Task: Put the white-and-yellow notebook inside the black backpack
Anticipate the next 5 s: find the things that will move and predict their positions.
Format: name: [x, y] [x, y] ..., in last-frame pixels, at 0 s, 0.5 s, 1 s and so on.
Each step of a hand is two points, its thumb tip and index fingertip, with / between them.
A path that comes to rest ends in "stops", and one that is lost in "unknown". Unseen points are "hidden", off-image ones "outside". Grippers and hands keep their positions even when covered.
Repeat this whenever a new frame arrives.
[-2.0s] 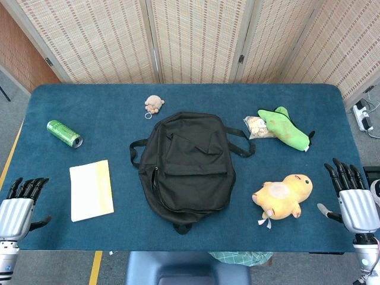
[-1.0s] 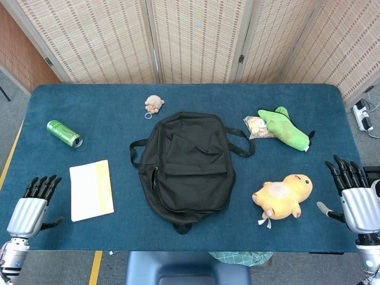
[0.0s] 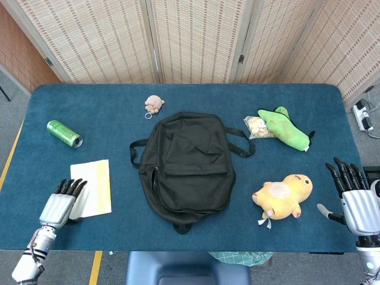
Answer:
white-and-yellow notebook: [90, 189] [83, 183] [82, 181] [82, 181] [82, 181] [83, 182] [88, 186] [97, 195] [100, 198] stops
left robot hand: [82, 219]/[87, 181] [59, 204]/[56, 169] [54, 177]/[57, 157] [66, 165]/[69, 150] [72, 161]/[73, 146] [73, 163]/[73, 149] [85, 166]/[89, 155] [101, 178]/[108, 163] [104, 205]/[116, 169] [109, 225]/[125, 191] [95, 222]/[110, 188]

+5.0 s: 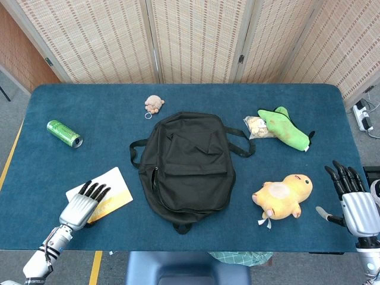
white-and-yellow notebook: [99, 197] [98, 195] [98, 195] [96, 185] [96, 185] [96, 185] [96, 185] [96, 185] [95, 183] [94, 179] [93, 178]
left robot hand: [95, 222]/[110, 188] [85, 212]/[97, 176] [92, 220]/[104, 185] [83, 205]/[91, 169] [88, 195]/[94, 163] [99, 205]/[110, 181] [101, 205]/[111, 181] [101, 203]/[111, 178] [100, 200]/[110, 176] [100, 196]/[109, 175] [100, 195]/[108, 172]
right robot hand: [316, 207]/[325, 166] [318, 208]/[328, 167] [319, 208]/[328, 167] [319, 208]/[330, 167] [320, 208]/[331, 167] [318, 208]/[329, 167] [319, 208]/[329, 167] [319, 208]/[330, 167] stops

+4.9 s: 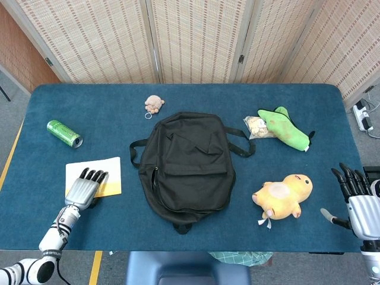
white-and-yellow notebook: [93, 179] [93, 175] [94, 171] [94, 166] [91, 155] [90, 149] [89, 149] [88, 149] [90, 152] [99, 159] [108, 166]
left robot hand: [100, 195]/[107, 173] [100, 191]/[108, 170] [100, 187]/[108, 168] [98, 181]/[105, 167] [93, 169]/[97, 157] [88, 162]/[88, 147] [86, 162]/[84, 150] [85, 162]/[84, 155] [87, 166]/[84, 161] [94, 177]/[91, 171] [101, 185]/[99, 178]
right robot hand: [321, 209]/[332, 169] [322, 209]/[333, 169] [323, 210]/[334, 170] [324, 210]/[336, 170] [324, 210]/[336, 170] [325, 210]/[338, 170] [326, 211]/[338, 170] [325, 211]/[337, 171] [318, 212]/[327, 172] [288, 212]/[286, 172] [241, 212]/[228, 176]

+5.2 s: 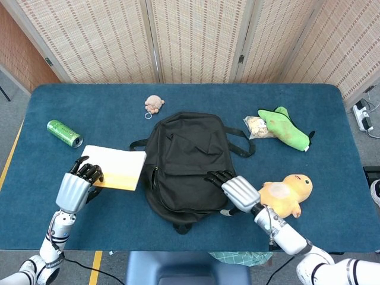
white-and-yellow notebook: [110, 167] [110, 168] [110, 168] [109, 168] [108, 167] [119, 176] [140, 188] [160, 197] [174, 202] [176, 193] [174, 184]
left robot hand: [103, 186]/[102, 180] [102, 186]/[102, 180] [102, 186]/[101, 180] [101, 186]/[100, 180] [100, 185]/[99, 179] [108, 195]/[105, 188] [124, 205]/[124, 198] [143, 212]/[146, 206] [158, 215]/[162, 209] [161, 206]/[164, 199] [159, 198]/[161, 190]
right robot hand: [221, 212]/[204, 179] [207, 214]/[192, 184] [202, 214]/[188, 187] [197, 202]/[190, 186] [194, 195]/[189, 182] [192, 172]/[189, 159] [181, 155]/[179, 143] [170, 151]/[168, 140] [164, 153]/[164, 142] [167, 161]/[165, 145] [173, 173]/[166, 148]

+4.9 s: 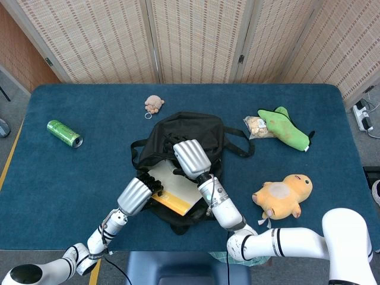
white-and-yellow notebook: [174, 186] [176, 174] [175, 167] [177, 164] [176, 163] [175, 164] stops
left robot hand: [158, 200]/[160, 192] [164, 189]/[166, 182] [173, 184]/[173, 175] [177, 181]/[176, 172] [172, 176]/[170, 167] [172, 180]/[170, 163] [166, 187]/[170, 163] [141, 200]/[144, 176] [104, 195]/[107, 171] [73, 192]/[72, 166] [56, 195]/[53, 168]
right robot hand: [173, 172]/[166, 147] [170, 177]/[163, 152] [167, 180]/[159, 154] [166, 183]/[155, 157] [166, 183]/[157, 156] [169, 177]/[162, 152] [170, 157]/[169, 144] [176, 157]/[175, 144] [193, 183]/[180, 152] [245, 189]/[239, 148] [297, 186]/[307, 148]

